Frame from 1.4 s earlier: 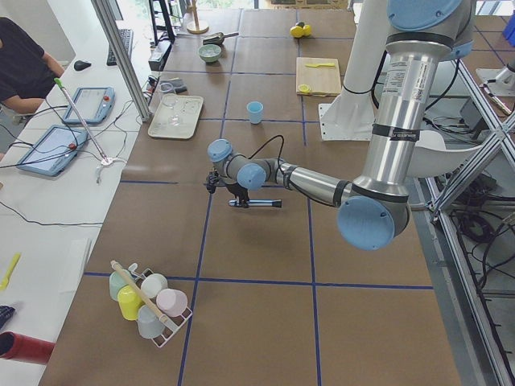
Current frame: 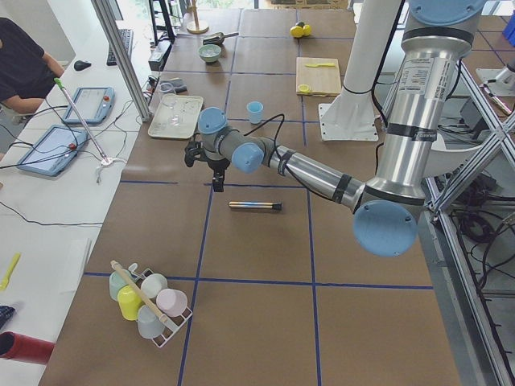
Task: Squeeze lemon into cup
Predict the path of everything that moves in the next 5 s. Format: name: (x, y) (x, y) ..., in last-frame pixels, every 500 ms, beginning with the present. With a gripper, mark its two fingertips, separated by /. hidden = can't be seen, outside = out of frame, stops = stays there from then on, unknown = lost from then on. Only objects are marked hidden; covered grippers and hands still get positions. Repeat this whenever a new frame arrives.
robot's left gripper: (221, 191)/(225, 171) (205, 197)/(210, 174) (198, 239)/(209, 215) (212, 274)/(223, 247) (216, 279)/(226, 251) (217, 280)/(226, 252) (220, 282)/(228, 254) (218, 279)/(226, 251) stops

